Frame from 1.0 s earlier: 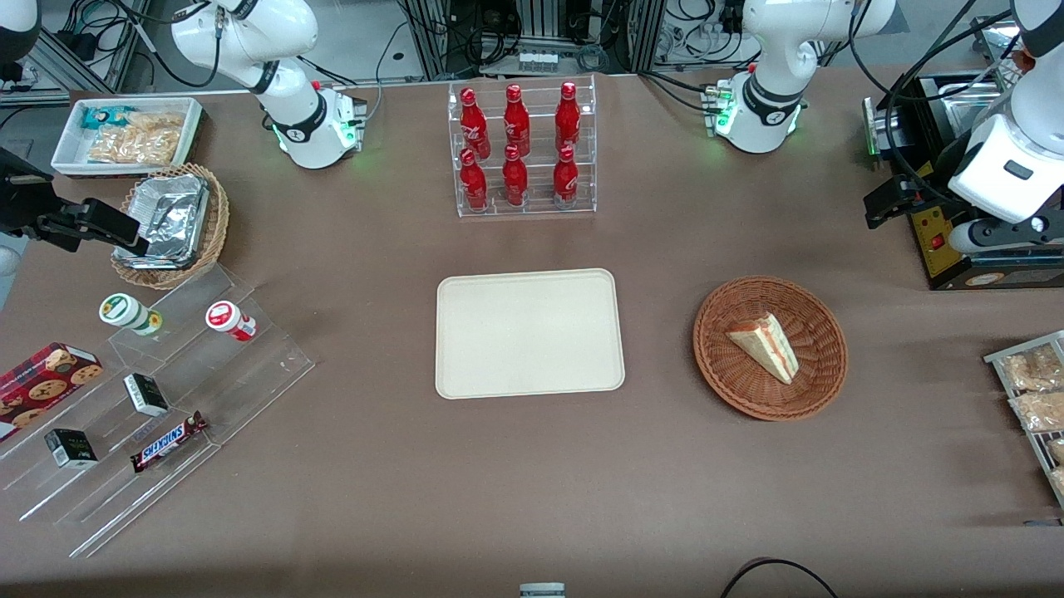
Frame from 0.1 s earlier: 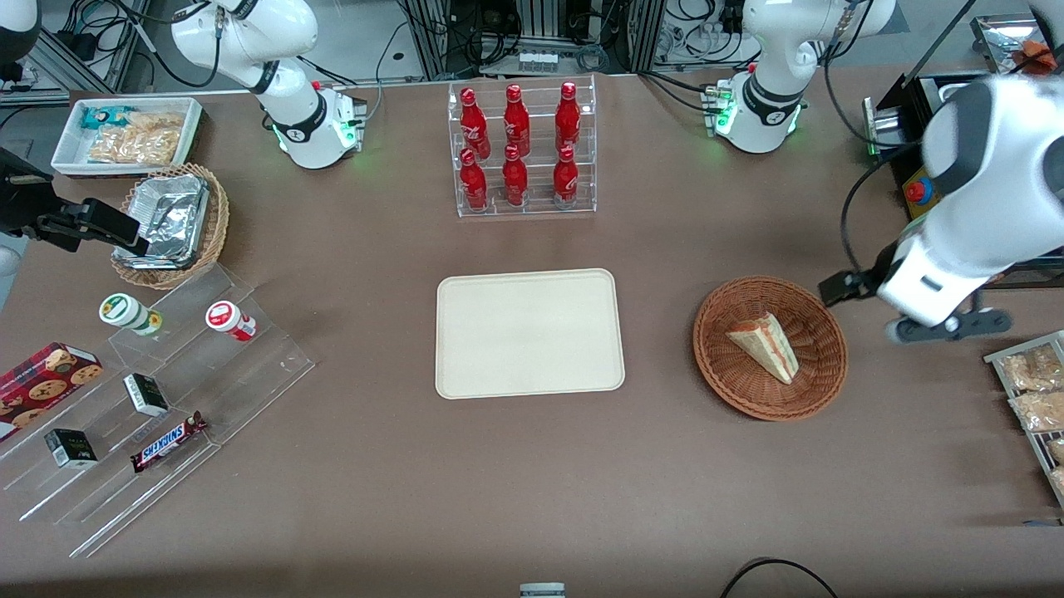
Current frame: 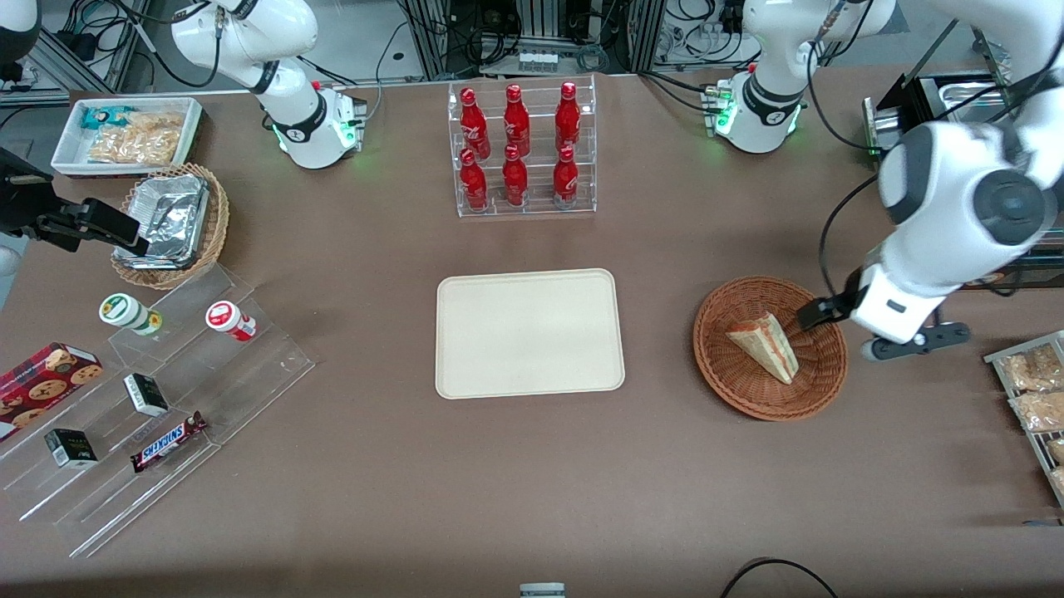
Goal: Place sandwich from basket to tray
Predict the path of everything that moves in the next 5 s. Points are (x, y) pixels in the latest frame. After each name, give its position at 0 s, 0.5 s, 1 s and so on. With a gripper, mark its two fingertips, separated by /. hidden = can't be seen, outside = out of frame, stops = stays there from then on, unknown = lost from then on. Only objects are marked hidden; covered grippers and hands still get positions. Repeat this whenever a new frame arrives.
triangular sandwich: (766, 346) (766, 346) (767, 347) (773, 345) (776, 338) (691, 322) (560, 326) (539, 327) (517, 329) stops
gripper: (808, 322)/(861, 311) (762, 330)/(794, 300) (752, 339)/(780, 309) (749, 348)/(767, 327) (770, 326)/(778, 318) (676, 294)/(684, 289) (551, 297)/(558, 295) (524, 301)/(532, 300) (519, 309)/(527, 308) (501, 313)/(532, 311) (529, 290)/(578, 278)

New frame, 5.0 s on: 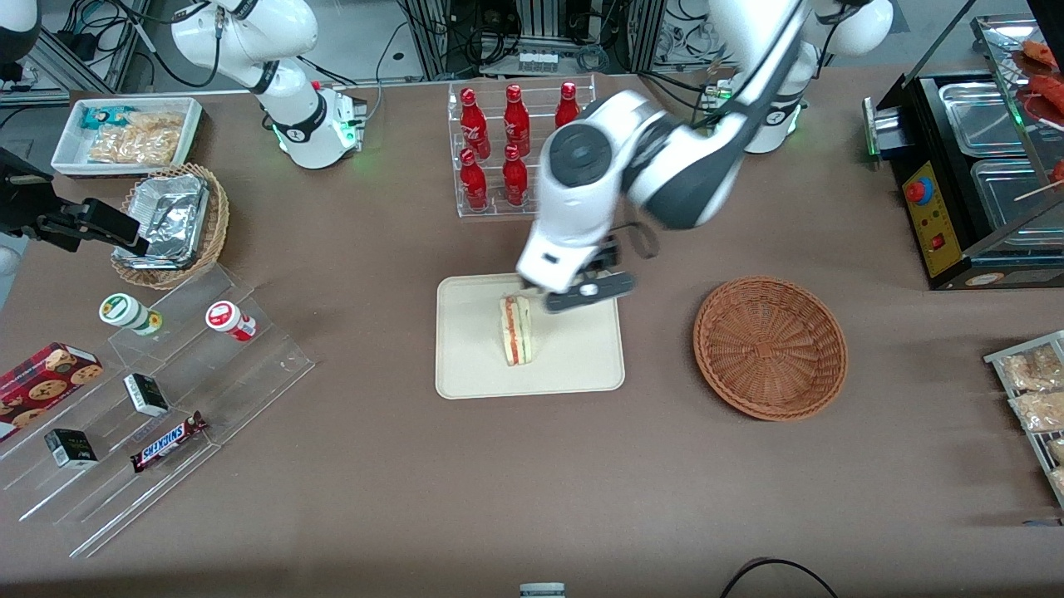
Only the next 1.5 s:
gripper: (538, 289)/(588, 276) (735, 246)/(794, 227) (839, 219)/(905, 210) (889, 222)/(956, 215)

